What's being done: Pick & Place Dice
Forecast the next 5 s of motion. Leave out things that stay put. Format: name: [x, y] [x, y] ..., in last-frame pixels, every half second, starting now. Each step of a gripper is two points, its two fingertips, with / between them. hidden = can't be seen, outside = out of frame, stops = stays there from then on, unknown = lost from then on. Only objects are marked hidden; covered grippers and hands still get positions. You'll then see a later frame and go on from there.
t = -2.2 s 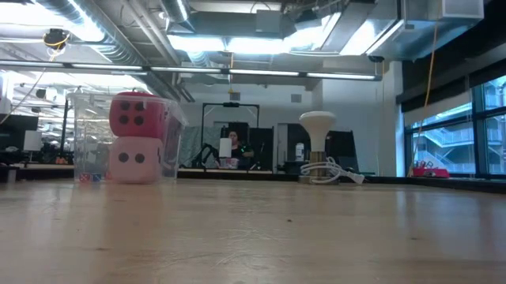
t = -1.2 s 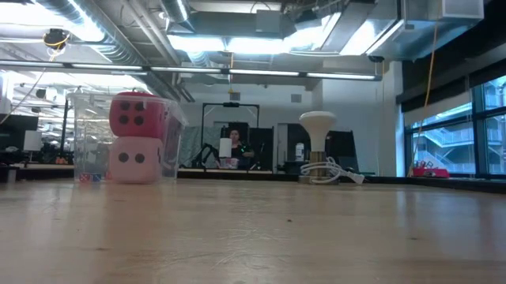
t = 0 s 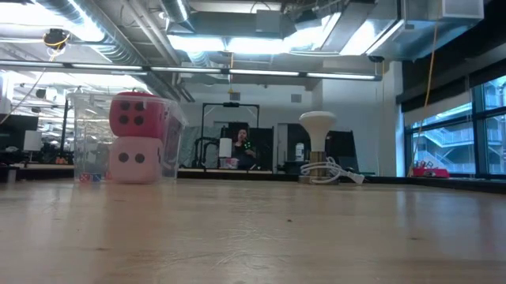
robot's left gripper: outside outside outside outside [141, 42]/[143, 41] [122, 86]/[124, 86] [117, 96]/[118, 95] [118, 96]/[119, 95] [120, 95]/[123, 93] [137, 83]/[142, 77] outside

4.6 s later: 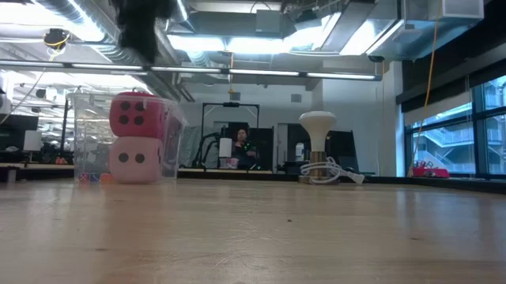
robot's left gripper: [153, 65]/[156, 57] outside outside outside outside outside outside [161, 23]/[171, 18] stops
robot's right gripper: outside outside outside outside outside outside/[349, 6] outside/[349, 6] outside/[349, 6] outside/[349, 6] outside/[369, 18] outside/[391, 20]

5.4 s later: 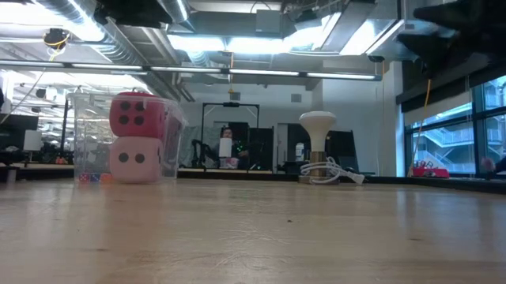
robot's left gripper: [161, 22]/[171, 18] [161, 22]/[171, 18] [161, 22]/[171, 18] [156, 31]/[162, 22] [141, 42]/[141, 29] [136, 60]/[136, 49] stops
robot's right gripper: [408, 12]/[393, 35] [402, 57]/[388, 75] stops

